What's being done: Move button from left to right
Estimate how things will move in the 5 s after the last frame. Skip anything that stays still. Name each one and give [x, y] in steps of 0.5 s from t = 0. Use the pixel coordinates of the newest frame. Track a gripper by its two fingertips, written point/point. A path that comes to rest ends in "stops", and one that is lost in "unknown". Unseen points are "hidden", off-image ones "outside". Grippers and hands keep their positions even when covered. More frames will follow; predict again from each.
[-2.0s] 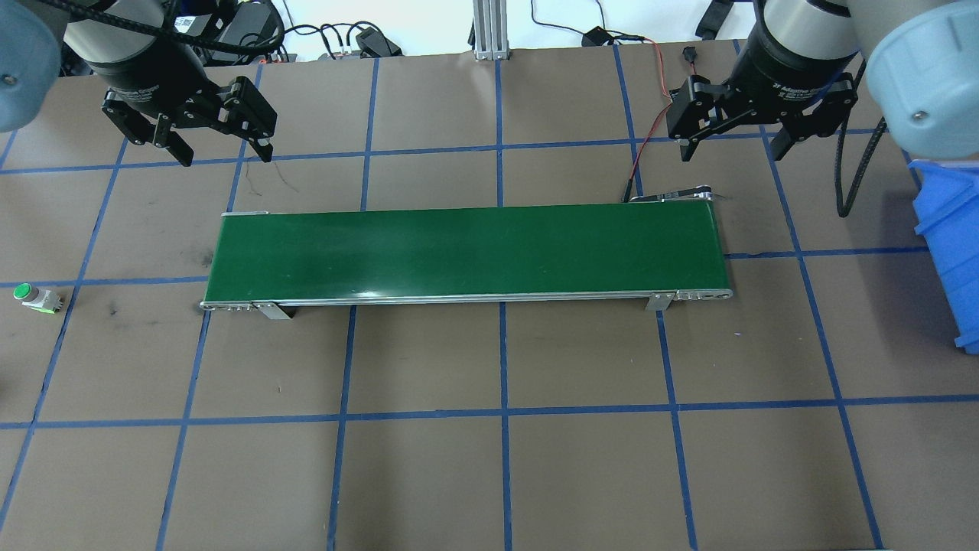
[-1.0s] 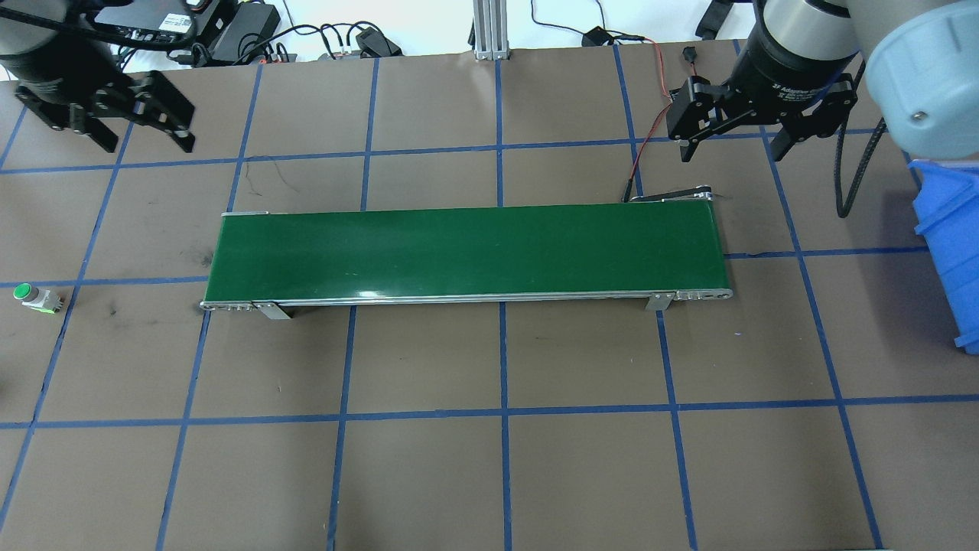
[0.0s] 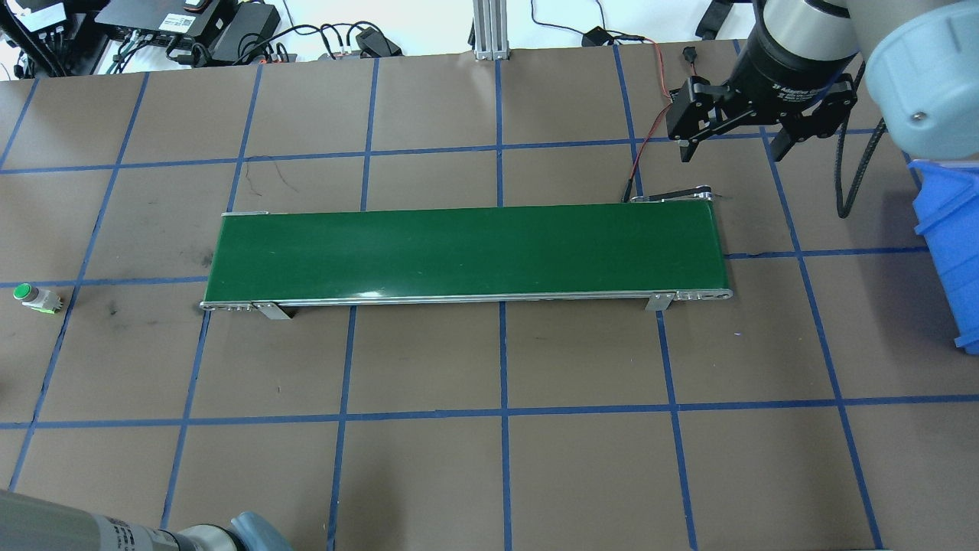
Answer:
green push button with white body: [38, 298] [38, 298] [38, 298] [38, 298] [38, 298] [27, 272] [55, 210] [153, 178] [205, 219] [231, 237] [245, 241]
robot's left gripper: outside outside/[3, 275] outside/[40, 292] [12, 307]/[43, 309] [32, 312]/[32, 312] [24, 286]/[24, 286] [51, 219]/[51, 219] [157, 191]/[157, 191] [210, 230]/[210, 230] [228, 256]/[240, 255] [201, 250]/[254, 247]

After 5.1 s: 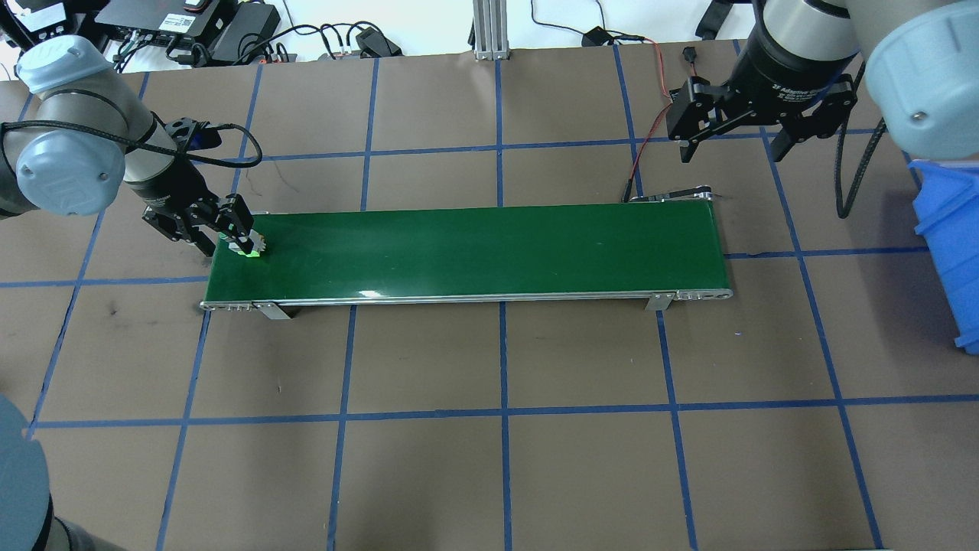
green push button with white body: [246, 242] [282, 240] [315, 240] [350, 239] [383, 237] [414, 237] [445, 236] [472, 236] [503, 235] [534, 234] [566, 233]
robot's left gripper: [201, 248]/[253, 245] [186, 241]/[249, 236] [143, 261]/[217, 257] [134, 263]/[210, 256] [128, 263]/[205, 256] [127, 252]/[203, 245] stops
robot's right gripper: [685, 155]/[770, 156] [685, 155]/[770, 156] [685, 155]/[770, 156] [685, 155]/[770, 156] [673, 158]/[756, 160] [654, 187]/[727, 190] [638, 217]/[702, 220] [625, 203]/[687, 209] [623, 202]/[682, 211] [622, 200]/[682, 211] [607, 198]/[667, 218]

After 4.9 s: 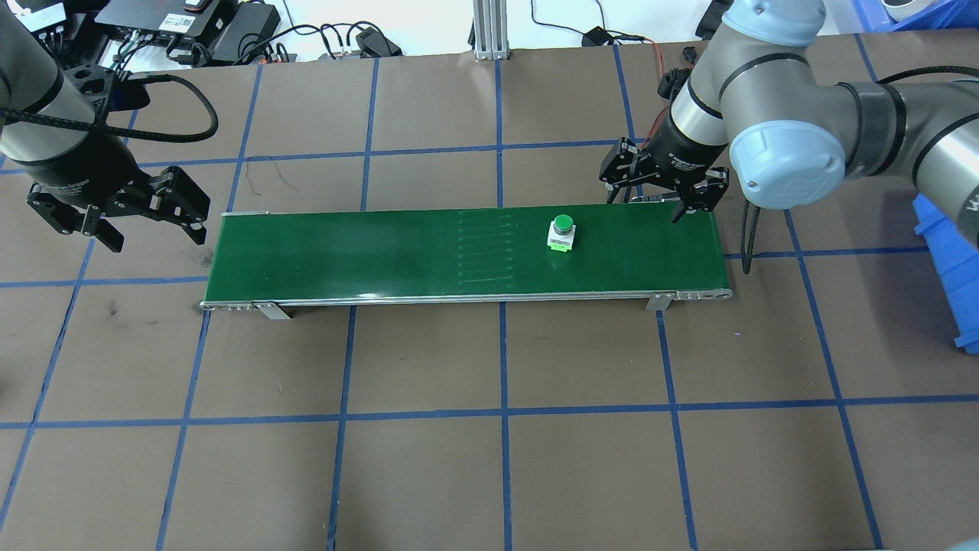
green push button with white body: [561, 233] [594, 233] [628, 231] [657, 219] [723, 183] [845, 148] hidden hidden hidden hidden hidden
robot's right gripper: [611, 198]/[671, 217] [584, 197]/[640, 218] [614, 230]/[627, 234] [638, 227]/[638, 227] [712, 187]/[712, 187] [831, 143]/[831, 143] outside outside outside outside outside

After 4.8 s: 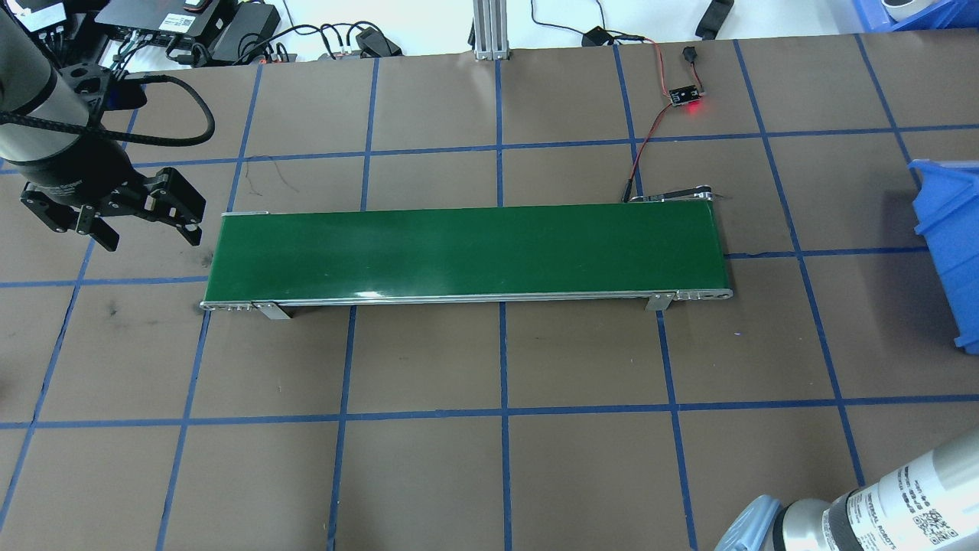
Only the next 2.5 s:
robot's left gripper: [117, 244]/[196, 240] [117, 245]/[196, 240] [116, 243]/[195, 239] [120, 243]/[198, 238] [153, 242]/[227, 232] [171, 243]/[245, 230]
robot's right gripper: outside outside outside [958, 174]/outside [774, 166]/[859, 149] [683, 184]/[770, 174]

